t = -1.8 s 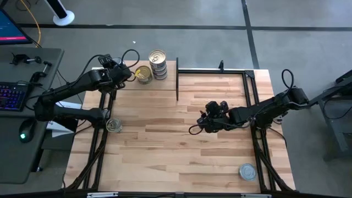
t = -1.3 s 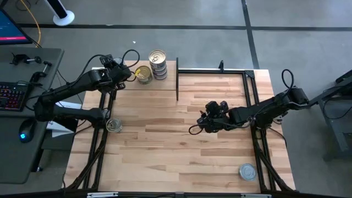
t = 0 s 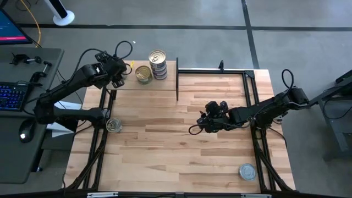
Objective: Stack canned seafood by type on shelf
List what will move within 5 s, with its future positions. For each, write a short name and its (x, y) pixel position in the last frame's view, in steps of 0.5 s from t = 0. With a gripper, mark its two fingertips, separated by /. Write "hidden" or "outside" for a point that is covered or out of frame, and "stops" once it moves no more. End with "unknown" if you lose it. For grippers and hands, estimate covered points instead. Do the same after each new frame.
robot's left gripper: (111, 60)/(117, 70) (112, 59)/(118, 69) (114, 61)/(120, 71) (115, 61)/(122, 71) (115, 58)/(122, 68) (132, 66)/(139, 74) (144, 122)/(147, 133) (111, 127)/(121, 131) (117, 122)/(127, 124) (117, 125)/(128, 126) (134, 130)/(143, 131)
robot's right gripper: (200, 111)/(206, 108) (200, 111)/(205, 108) (200, 110)/(205, 107) (200, 110)/(205, 107) (200, 111)/(205, 107) (198, 114)/(203, 111) (198, 122)/(202, 118) stops

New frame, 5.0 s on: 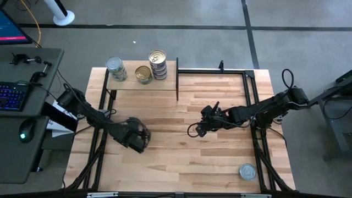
robot's left gripper: (134, 130)/(143, 131) (177, 135)/(183, 139) (158, 130)/(159, 131) (159, 132)/(159, 132) (162, 134)/(162, 134) (164, 134)/(164, 134) (160, 135)/(160, 135) (154, 131)/(154, 131) (147, 130)/(147, 130) (142, 123)/(142, 123) (141, 122)/(141, 122)
robot's right gripper: (197, 123)/(201, 119) (197, 128)/(201, 124) (191, 138)/(192, 133) (182, 136)/(182, 136) (178, 134)/(178, 134) (178, 134)/(178, 134) (170, 132)/(170, 132) (167, 127)/(167, 126) (170, 140)/(164, 130) (171, 138)/(163, 130) (173, 137)/(165, 131)

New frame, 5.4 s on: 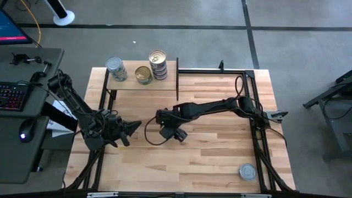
silver can with blue label: hidden (178, 120) (176, 121) (176, 124) (174, 125) (174, 125) (174, 125) (174, 125) (175, 126) stops
robot's left gripper: (141, 122)/(141, 122) (141, 118)/(141, 118) (141, 113)/(141, 113) (142, 115)/(142, 115) (147, 114)/(147, 114) (161, 122)/(161, 122) (168, 125)/(168, 125) (169, 123)/(169, 123) (170, 128)/(170, 128) (164, 133)/(164, 133) (154, 132)/(154, 132)
robot's right gripper: (169, 135)/(162, 127) (181, 119)/(175, 111) (181, 121)/(174, 113) (182, 126)/(174, 119) (181, 127)/(175, 118) (195, 130)/(195, 130) (186, 125)/(186, 125) (184, 123)/(184, 123) (182, 124)/(182, 124) (175, 124)/(175, 124) (171, 119)/(175, 114)

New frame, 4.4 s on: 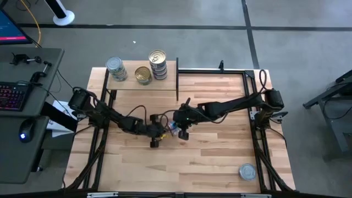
silver can with blue label: (174, 128) (174, 128) (174, 128) (174, 128) (183, 132) (192, 135) (192, 135) (185, 136) (181, 136) stops
robot's left gripper: (165, 132)/(165, 132) (156, 135)/(156, 135) (149, 123)/(149, 123) (149, 122)/(149, 122) (148, 122)/(148, 122) (147, 122)/(147, 122) (146, 122)/(146, 122) (148, 121)/(148, 121) (149, 122)/(149, 122) (136, 106)/(136, 106) (141, 118)/(141, 118)
robot's right gripper: (174, 126)/(174, 126) (170, 121)/(172, 118) (171, 123)/(179, 117) (169, 124)/(178, 120) (170, 130)/(179, 125) (183, 131)/(185, 121) (198, 139)/(199, 128) (191, 138)/(191, 128) (184, 140)/(184, 131) (182, 137)/(182, 133) (179, 141)/(174, 130)

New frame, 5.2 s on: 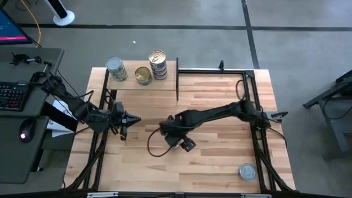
silver can with blue label: (179, 138) (180, 133) (181, 128) (180, 119) (172, 90) (163, 61) (160, 54) (159, 53) stops
robot's left gripper: (141, 119)/(141, 119) (141, 118)/(141, 118) (140, 117)/(140, 117) (134, 114)/(134, 114) (131, 104)/(131, 104) stops
robot's right gripper: (181, 144)/(174, 135) (181, 144)/(173, 136) (179, 139)/(175, 134) (189, 124)/(188, 119) (195, 101)/(198, 101) (170, 58)/(172, 60) (159, 51)/(163, 55) (159, 50)/(164, 56) (161, 49)/(167, 55) (160, 52)/(166, 58) (159, 52)/(166, 58)

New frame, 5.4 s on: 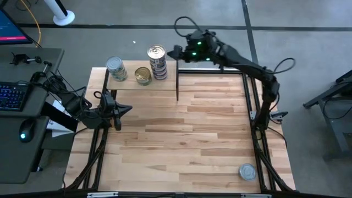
light blue can: (247, 172) (247, 172) (247, 172) (247, 172) (247, 172) (247, 172) hidden (166, 130) (162, 130) stops
robot's left gripper: (132, 107)/(132, 107) (132, 103)/(132, 103) (132, 103)/(132, 103) (132, 101)/(132, 101) (131, 101)/(131, 101) (136, 116)/(136, 116) (146, 126)/(146, 126) (143, 134)/(143, 134) (154, 128)/(154, 128) stops
robot's right gripper: (167, 53)/(174, 56) (203, 83)/(211, 77) (232, 153)/(239, 147) (243, 174)/(249, 166) (250, 174)/(251, 174) (239, 172)/(239, 172) (194, 143)/(194, 143) (161, 136)/(161, 136) (184, 133)/(184, 133) (173, 135)/(173, 135) (172, 130)/(172, 130)

